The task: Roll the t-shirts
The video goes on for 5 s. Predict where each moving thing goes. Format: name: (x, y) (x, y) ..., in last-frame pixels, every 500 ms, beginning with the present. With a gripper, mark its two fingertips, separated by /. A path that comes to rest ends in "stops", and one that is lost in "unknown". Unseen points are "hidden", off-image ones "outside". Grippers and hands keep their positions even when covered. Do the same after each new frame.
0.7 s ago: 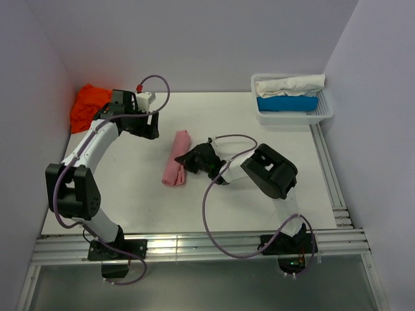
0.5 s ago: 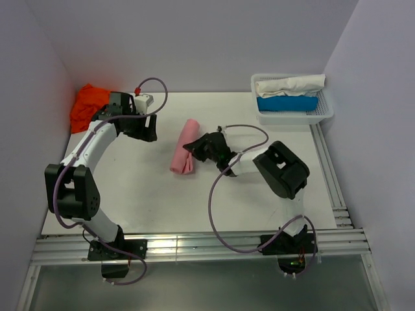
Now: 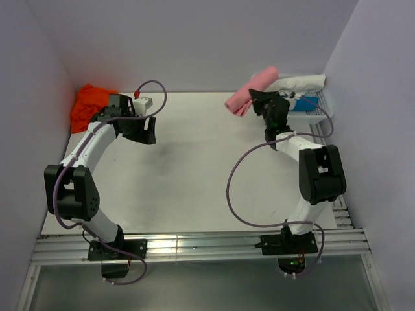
pink rolled t-shirt: (252, 91) (273, 95) (290, 97) (288, 91) (287, 92) stops
robot's left gripper: (141, 138)/(156, 142) (143, 136)/(157, 140) (143, 137)/(157, 141) (143, 136)/(157, 140) (144, 135)/(158, 139) (146, 134)/(159, 138) stops
robot's right gripper: (250, 91)/(251, 93) (278, 97)/(278, 99) (290, 95)/(289, 97) (286, 89)/(286, 91) (284, 89)/(282, 97) (284, 94)/(283, 104) (284, 97)/(283, 107) (285, 97)/(285, 105) (286, 96)/(286, 103) (290, 82)/(290, 90) (250, 90)/(255, 97)

